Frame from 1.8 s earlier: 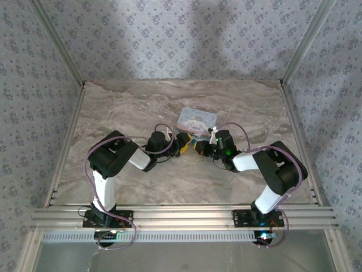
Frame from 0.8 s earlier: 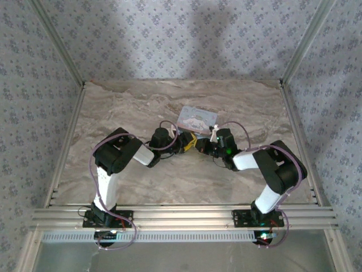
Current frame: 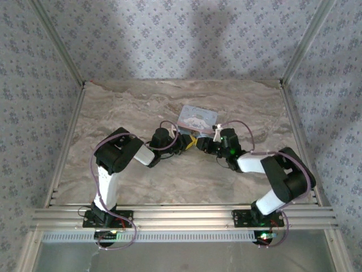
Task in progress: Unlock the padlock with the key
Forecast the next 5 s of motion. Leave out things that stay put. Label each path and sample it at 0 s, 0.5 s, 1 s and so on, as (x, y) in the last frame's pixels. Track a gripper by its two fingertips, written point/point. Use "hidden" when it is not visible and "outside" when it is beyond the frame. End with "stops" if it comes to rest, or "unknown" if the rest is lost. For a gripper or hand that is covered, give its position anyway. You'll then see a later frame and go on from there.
robot's left gripper: (194, 141)/(194, 140) (193, 141)/(193, 140) (193, 141)/(193, 141) (193, 141)/(193, 141) (193, 141)/(194, 141) (194, 141)/(194, 141) (193, 140)/(193, 140) (193, 140)/(193, 140) (193, 139)/(193, 139) (191, 143)/(193, 138) (180, 140)/(186, 132)
robot's right gripper: (196, 141)/(200, 142) (190, 144)/(202, 133) (196, 153)/(200, 139) (196, 150)/(198, 143) (195, 146)/(197, 142) (195, 144)/(196, 142) (195, 142)/(195, 142) (194, 142)/(194, 142) (194, 142)/(194, 142) (193, 142)/(193, 142) (196, 144)/(196, 144)

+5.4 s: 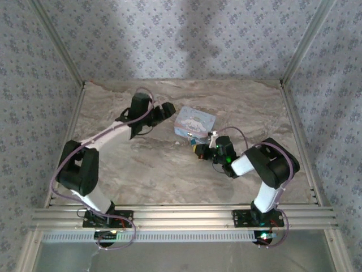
light blue cartoon tin box: (195, 124) (195, 124) (193, 124) (188, 124) stops
robot's left gripper: (164, 117)/(174, 110) (173, 119)/(183, 115) (176, 124)/(183, 121) (172, 135)/(179, 131) (172, 135)/(179, 131) (172, 135)/(179, 131) (172, 135)/(179, 131) (172, 135)/(179, 131) (172, 135)/(179, 131) (171, 136)/(178, 132) (168, 137)/(177, 132)
robot's right gripper: (195, 147)/(195, 147) (194, 147)/(196, 148) (197, 139)/(204, 140) (197, 130)/(204, 131) (197, 137)/(203, 136) (189, 140)/(195, 139) (188, 139)/(193, 139) (190, 139)/(192, 139) (192, 139)/(192, 139) (195, 137)/(195, 137) (203, 132)/(203, 132)

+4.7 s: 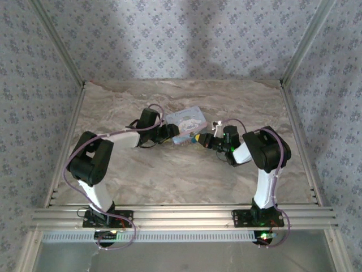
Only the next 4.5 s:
small blue padlock: (193, 139) (202, 137) (208, 149) (211, 173) (211, 181) stops
small metal key: (191, 144) (199, 141) (206, 154) (209, 178) (209, 187) stops
robot's left gripper: (171, 137)/(179, 133) (162, 132)/(173, 127) (138, 130)/(153, 123) (132, 128)/(147, 121) (131, 128)/(146, 121) (128, 127)/(144, 121) (100, 121)/(120, 114) (93, 133)/(113, 128) (97, 136)/(117, 132) (103, 131)/(123, 130)
robot's right gripper: (197, 136)/(197, 136) (206, 131)/(206, 131) (209, 145)/(209, 145) (214, 174)/(214, 174) (212, 178)/(213, 178) (213, 165)/(219, 166) (240, 130)/(260, 134) (250, 133)/(271, 137) (243, 133)/(262, 135) (241, 128)/(260, 129)

